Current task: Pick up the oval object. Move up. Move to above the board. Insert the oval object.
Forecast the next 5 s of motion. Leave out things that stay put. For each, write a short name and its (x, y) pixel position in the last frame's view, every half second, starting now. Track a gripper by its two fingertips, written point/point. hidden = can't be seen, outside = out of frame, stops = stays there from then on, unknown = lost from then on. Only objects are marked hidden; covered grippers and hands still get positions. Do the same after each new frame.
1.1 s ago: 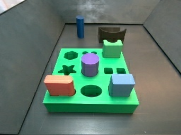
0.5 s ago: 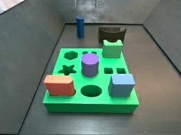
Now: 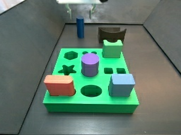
dark blue oval peg: (80, 27) (80, 27) (81, 27) (81, 26) (81, 24) (80, 16) (74, 6) (71, 0) hidden hidden hidden
gripper: (90, 19)/(73, 20) (89, 24)/(73, 25) (85, 25)/(77, 25) (85, 25)/(78, 25) (86, 22)/(79, 22) (84, 13)/(77, 14) (79, 1)/(71, 0) outside outside outside outside

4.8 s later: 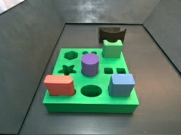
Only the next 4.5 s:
dark blue oval peg: hidden (89, 0) (89, 0) (87, 20) (85, 43) (83, 62) (83, 69) (84, 74) (88, 74) (85, 83)
green board with shaped holes: (91, 79) (91, 79) (91, 79) (91, 79) (91, 79) (91, 79) (91, 79) (89, 79) (89, 79) (87, 81)
red rounded block: (60, 85) (60, 85) (60, 85) (60, 85) (60, 85) (60, 85) (59, 85) (57, 85) (57, 85) (54, 86)
light blue rectangular block: (121, 85) (121, 85) (121, 85) (121, 85) (121, 85) (121, 85) (121, 85) (120, 86) (119, 85) (117, 88)
gripper: outside outside outside (99, 12)/(80, 9) (95, 45)/(79, 38) (90, 65)/(80, 55) (88, 73)/(83, 62) (85, 81)/(84, 70) (91, 81)/(91, 70) (87, 86)/(88, 74)

